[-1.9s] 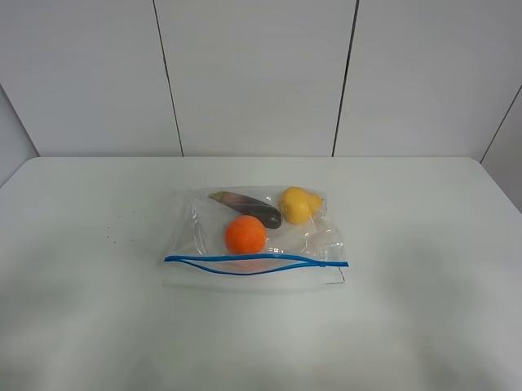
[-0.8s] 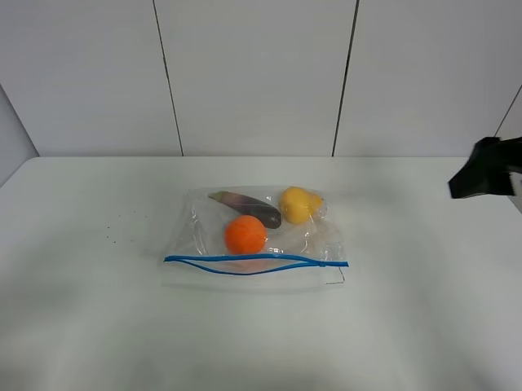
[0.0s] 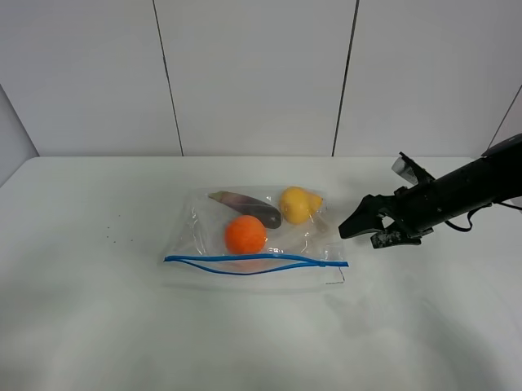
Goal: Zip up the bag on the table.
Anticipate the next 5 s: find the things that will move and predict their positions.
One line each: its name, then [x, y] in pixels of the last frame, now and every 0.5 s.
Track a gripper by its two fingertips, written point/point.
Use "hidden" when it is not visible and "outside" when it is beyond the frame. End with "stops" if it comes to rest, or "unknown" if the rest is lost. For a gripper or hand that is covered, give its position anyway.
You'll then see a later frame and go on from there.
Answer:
clear zip bag with blue zipper: [256, 231] [256, 231] [256, 231] [256, 232] [256, 232] [254, 225] [255, 208] [259, 198] stops
orange: [245, 235] [245, 235] [245, 235] [245, 235] [245, 235] [240, 228] [227, 205] [223, 194] stops
yellow pear: [299, 205] [299, 205] [299, 205] [299, 205] [300, 205] [300, 207] [304, 207] [309, 211] stops
right gripper: [341, 236]/[374, 246] [326, 245]/[347, 260] [326, 247]/[340, 258] [327, 248]/[334, 257] [328, 251]/[332, 256] [325, 238]/[327, 243] [327, 207]/[327, 213] [328, 191]/[329, 196] [328, 186]/[329, 192] stops

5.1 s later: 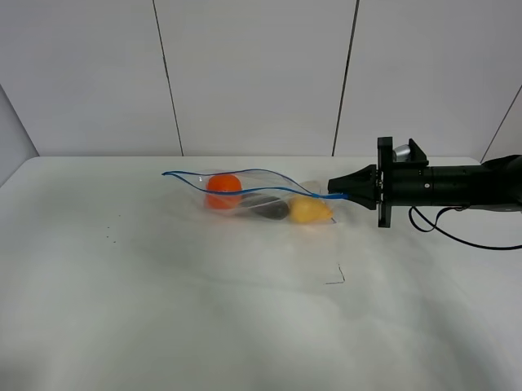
left gripper: outside outside [154, 165]/[128, 116] [260, 192]/[241, 151] [310, 208]/[298, 169] [322, 210]/[320, 176] [325, 205]/[323, 176] [327, 198]/[326, 188] [318, 193]/[317, 186] [280, 175]/[279, 169] [228, 167]/[226, 161]

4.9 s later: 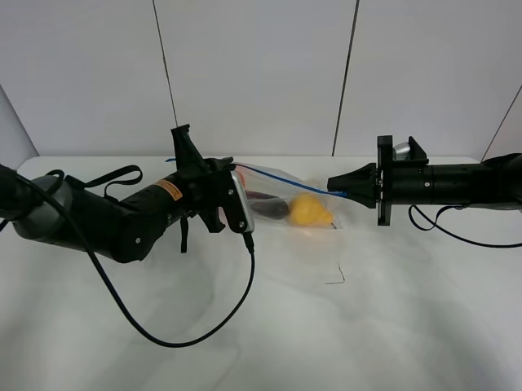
left gripper: [235, 166]/[233, 160] [190, 170]/[187, 166] [179, 176]/[175, 171] [166, 190]/[140, 163] [130, 180]/[102, 166] [133, 190]/[112, 180] [122, 201]/[88, 195] [103, 219]/[54, 215] [74, 256]/[21, 254] [26, 314]/[0, 313] outside

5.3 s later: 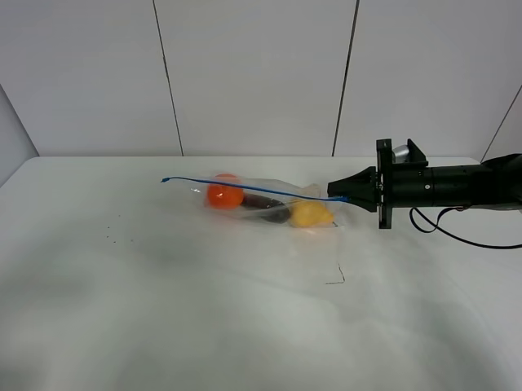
clear zip bag with blue zipper: [261, 200] [260, 203] [259, 206] [256, 233] [255, 243] stops
orange: [225, 192] [225, 194] [224, 196] [222, 210] [222, 215] stops
yellow pear: [311, 213] [311, 214] [311, 215] [310, 223] stops
right gripper: [327, 188]/[328, 194] [326, 182]/[330, 201] [325, 176]/[332, 209] [363, 193]/[396, 214] [409, 206]/[458, 210] [448, 262]/[490, 264] [484, 334]/[516, 337] outside outside outside outside

